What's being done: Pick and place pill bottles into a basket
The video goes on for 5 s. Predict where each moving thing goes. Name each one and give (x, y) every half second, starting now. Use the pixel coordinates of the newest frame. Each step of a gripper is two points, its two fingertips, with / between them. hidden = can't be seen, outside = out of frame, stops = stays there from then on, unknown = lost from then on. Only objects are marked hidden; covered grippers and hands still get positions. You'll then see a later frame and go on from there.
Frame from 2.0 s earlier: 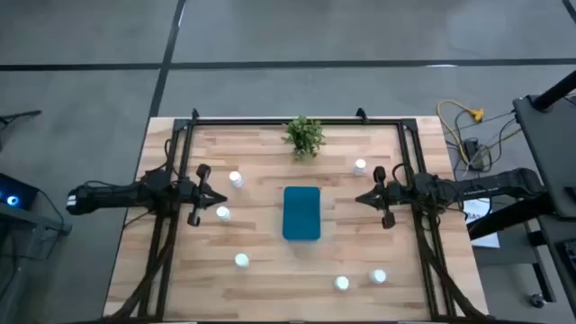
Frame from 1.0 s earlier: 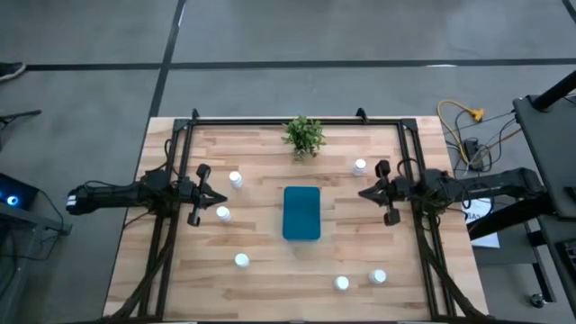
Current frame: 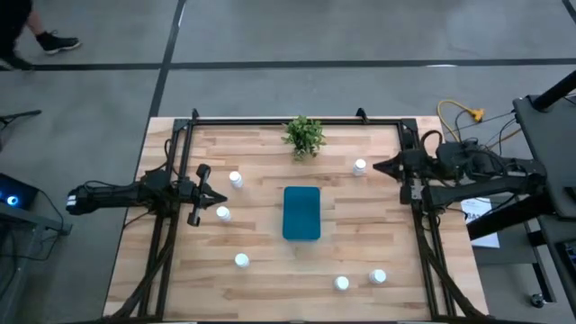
robot's right gripper: (372, 167)/(372, 167) (373, 154)/(373, 154) (381, 141)/(381, 141) (373, 138)/(373, 138) (370, 138)/(370, 138) (368, 141)/(372, 137) (364, 147)/(372, 138) (363, 153)/(372, 141) (357, 166)/(365, 154) (353, 171)/(360, 161) (352, 173)/(358, 162)

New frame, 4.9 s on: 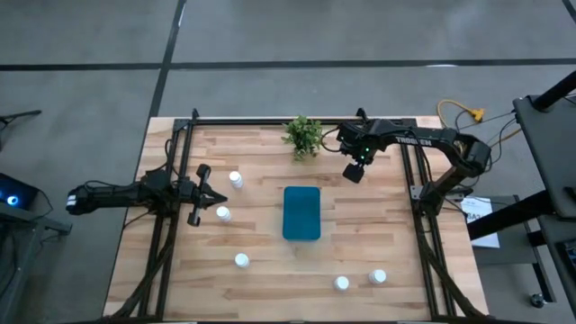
white pill bottle: hidden hidden hidden hidden hidden hidden hidden hidden hidden (321, 170) (315, 186)
robot's right gripper: (353, 173)/(359, 162) (351, 173)/(357, 163) (351, 173)/(357, 163) (353, 173)/(358, 164) (353, 171)/(357, 165) (354, 171)/(357, 165) (352, 163)/(355, 157) (345, 164)/(348, 157) (335, 165)/(337, 157) (325, 172)/(327, 164) (320, 188)/(320, 179)

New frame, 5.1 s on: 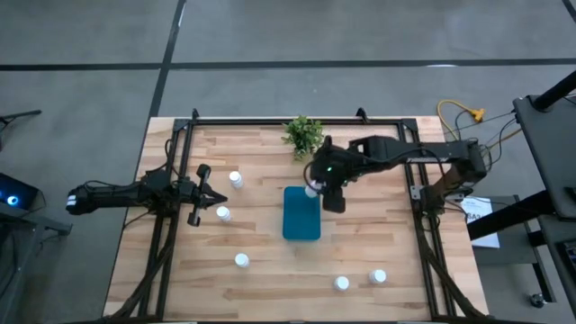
robot's right gripper: (318, 192)/(318, 183) (311, 201)/(310, 192) (309, 200)/(308, 192) (311, 202)/(310, 195) (312, 201)/(311, 193) (312, 200)/(311, 191) (312, 201)/(312, 190) (315, 195)/(315, 184) (316, 191)/(317, 179) (319, 217)/(318, 204) (327, 249)/(324, 236)

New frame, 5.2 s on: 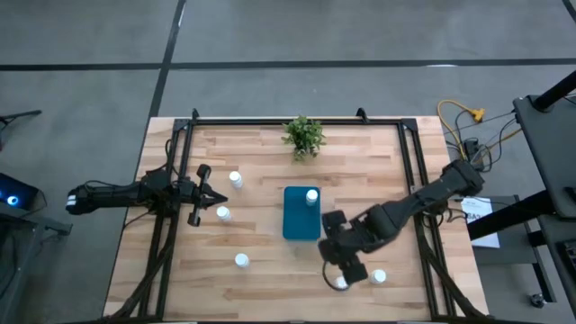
robot's right gripper: (333, 261)/(328, 247) (339, 287)/(331, 275) (340, 292)/(332, 280) (340, 296)/(332, 285) (342, 293)/(334, 282) (343, 292)/(335, 281) (344, 290)/(336, 280) (345, 290)/(337, 279) (345, 291)/(339, 283) (342, 287)/(336, 279) (331, 270)/(325, 262)

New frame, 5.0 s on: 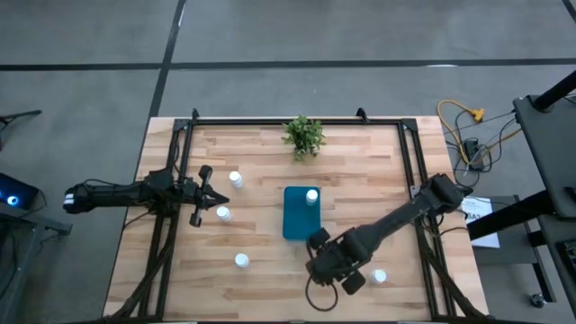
robot's right gripper: (331, 270)/(325, 262) (319, 247)/(314, 239) (313, 224)/(309, 216) (310, 218)/(305, 210) (311, 219)/(307, 211) (312, 217)/(307, 208) (313, 217)/(308, 207) (313, 217)/(308, 207) (312, 214)/(307, 203) (331, 241)/(327, 228) (355, 270)/(349, 257)

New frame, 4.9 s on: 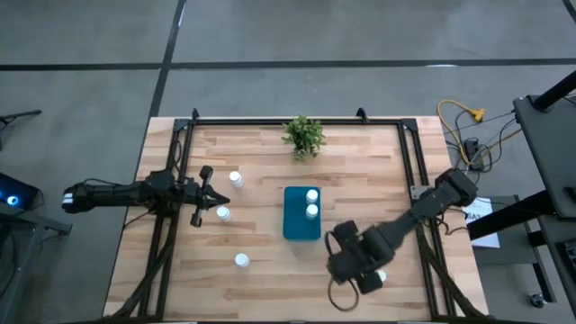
robot's right gripper: (353, 267)/(347, 254) (368, 281)/(364, 267) (377, 290)/(374, 277) (380, 285)/(377, 272) (380, 285)/(377, 267) (379, 288)/(376, 270) (379, 285)/(376, 273) (377, 281)/(374, 272) (361, 261)/(358, 251) (339, 240)/(336, 231) (322, 230)/(318, 221)

